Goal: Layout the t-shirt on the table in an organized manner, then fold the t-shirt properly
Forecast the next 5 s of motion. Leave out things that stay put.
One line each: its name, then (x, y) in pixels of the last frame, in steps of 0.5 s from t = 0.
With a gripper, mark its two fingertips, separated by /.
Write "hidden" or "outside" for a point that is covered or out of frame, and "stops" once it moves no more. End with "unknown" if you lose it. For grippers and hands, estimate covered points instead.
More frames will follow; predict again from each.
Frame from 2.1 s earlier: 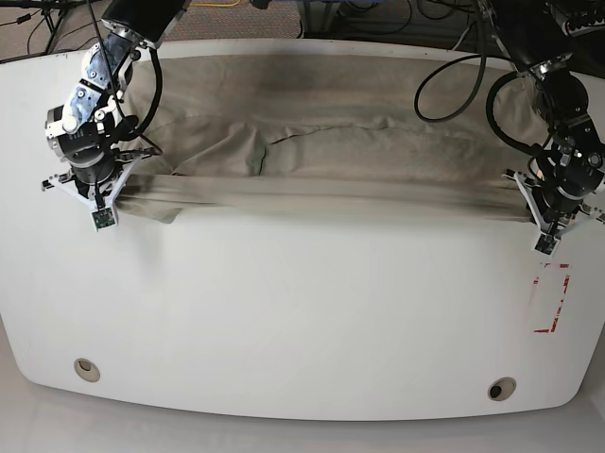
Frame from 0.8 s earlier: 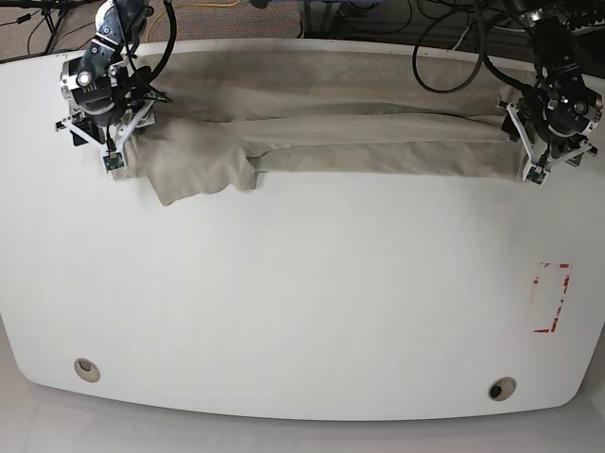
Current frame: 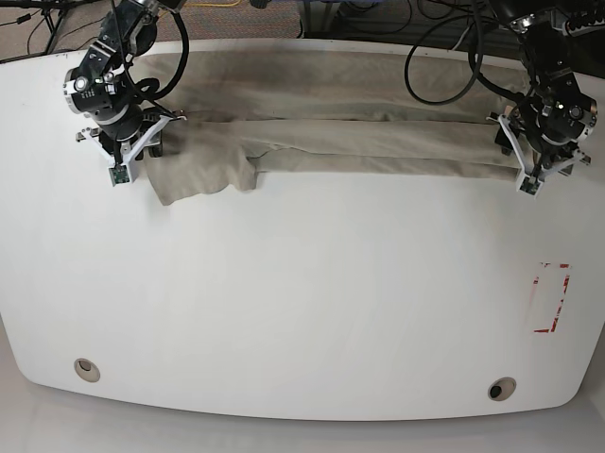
beige t-shirt: (320, 116) (326, 114) (343, 109) (343, 109) (343, 109) (344, 111) (328, 130) (299, 155) stops
robot's left gripper: (536, 166)/(509, 154) (557, 139)/(541, 132) (580, 176)/(563, 169) (574, 165)/(557, 158) (551, 145)/(534, 139) (552, 133)/(536, 127) (525, 163)/(509, 155) (495, 184)/(479, 176) (514, 199)/(488, 186) (519, 227)/(489, 212) (520, 226)/(490, 211)
robot's right gripper: (157, 157)/(141, 159) (153, 144)/(146, 145) (156, 142)/(148, 143) (157, 143)/(150, 144) (186, 159)/(179, 160) (184, 137)/(178, 138) (159, 157)/(153, 158) (122, 179)/(116, 179) (120, 191)/(85, 194) (144, 228)/(106, 235) (161, 229)/(127, 232)

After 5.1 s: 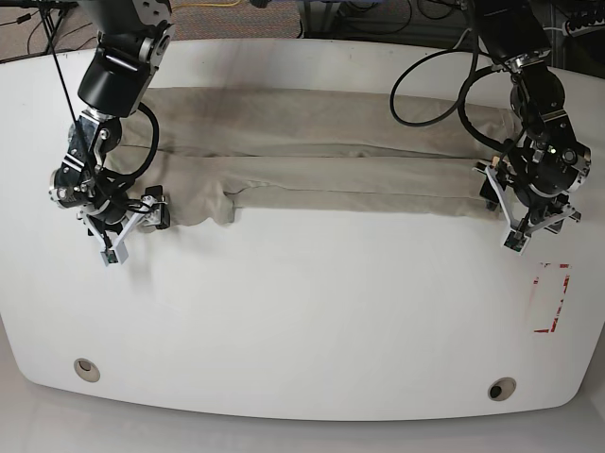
robot's right gripper: (163, 228)/(129, 231) (148, 230)/(144, 231) (147, 230)/(146, 230) (147, 231)/(146, 231) (137, 248)/(137, 248) (137, 229)/(136, 229) (156, 170)/(155, 170) (167, 137)/(167, 137) (165, 107)/(165, 107) (167, 116)/(145, 121) (168, 155)/(158, 156)

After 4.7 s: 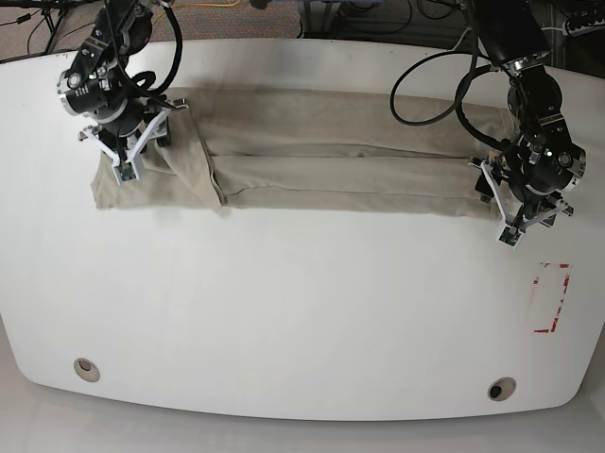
beige t-shirt: (302, 152) (303, 152) (303, 153) (303, 154) (303, 154) (307, 147) (290, 148) (270, 150) (262, 150) (255, 151) (251, 151)
robot's left gripper: (515, 216)/(485, 202) (534, 224)/(503, 216) (547, 198)/(512, 194) (528, 172)/(498, 172) (492, 182)/(475, 180) (490, 165)/(485, 163) (448, 175)/(443, 170) (356, 191)/(352, 185) (337, 190)/(333, 184) (322, 210)/(301, 178) (383, 226)/(359, 199)
robot's right gripper: (165, 144)/(145, 149) (176, 152)/(167, 153) stops

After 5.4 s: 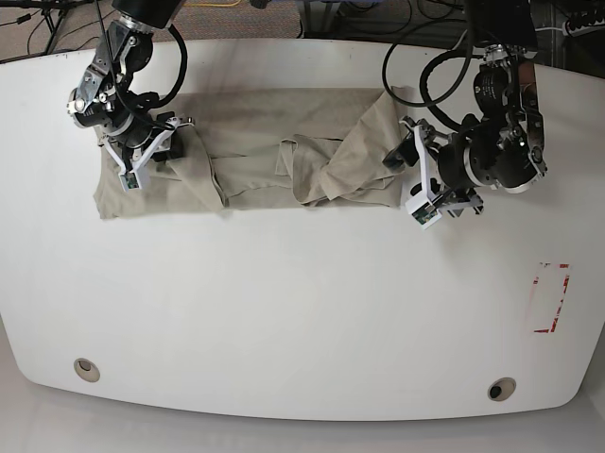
robot's left gripper: (407, 193)/(384, 167) (408, 171)/(386, 149) (380, 154)/(371, 141) (350, 152)/(344, 137) (333, 166)/(328, 150) (406, 205)/(386, 173) (397, 180)/(381, 155) (370, 153)/(367, 147) (325, 130)/(324, 123) (283, 138)/(282, 113) (303, 174)/(297, 145)

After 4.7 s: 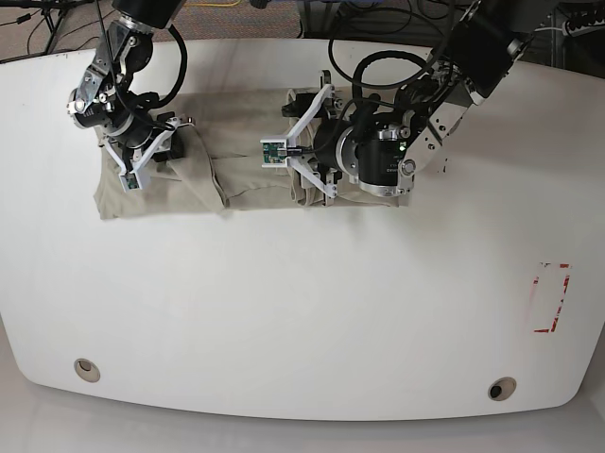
beige t-shirt: (251, 151) (252, 152) (252, 153) (252, 154) (255, 156) (260, 158) (265, 161) (272, 161) (274, 168) (274, 183) (273, 198)
robot's left gripper: (283, 145)/(282, 114) (346, 187)/(338, 167) (372, 159)/(368, 151) (391, 153)/(386, 145) (394, 156)/(390, 148) (400, 168)/(396, 161) (403, 172)/(399, 165) (409, 173)/(404, 165) (409, 173)/(404, 165) (382, 188)/(377, 181) (351, 204)/(347, 197)
robot's right gripper: (178, 155)/(165, 157) (177, 157)/(165, 159) (177, 158)/(165, 159) (171, 177)/(155, 179) (136, 197)/(89, 186) (115, 186)/(76, 168) (140, 173)/(105, 156) (181, 180)/(146, 168) (173, 169)/(168, 167) (165, 195)/(160, 195) (233, 214)/(228, 216)

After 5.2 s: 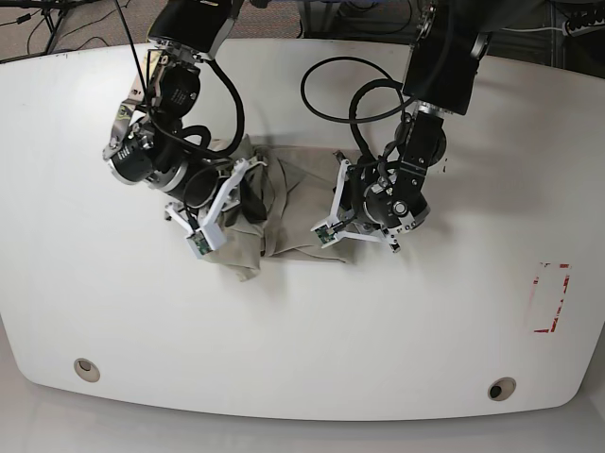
beige t-shirt: (273, 203) (285, 205) (289, 206) (289, 205) (290, 204) (290, 204) (291, 203) (299, 201) (306, 200) stops
robot's left gripper: (346, 204)/(341, 196) (338, 201)/(333, 194) (337, 202)/(333, 195) (359, 220)/(340, 196) (423, 257)/(399, 233) outside/(583, 241) outside/(603, 231) outside outside (565, 233)/(535, 219) (401, 226)/(396, 222)
robot's right gripper: (256, 220)/(251, 222) (301, 226)/(296, 229) (316, 221)/(301, 230) (331, 229)/(295, 249) (321, 229)/(286, 249) (306, 228)/(271, 246) (323, 209)/(291, 227) (394, 171)/(365, 197) (384, 210)/(352, 241) (319, 215)/(285, 240) (269, 257)/(263, 262)

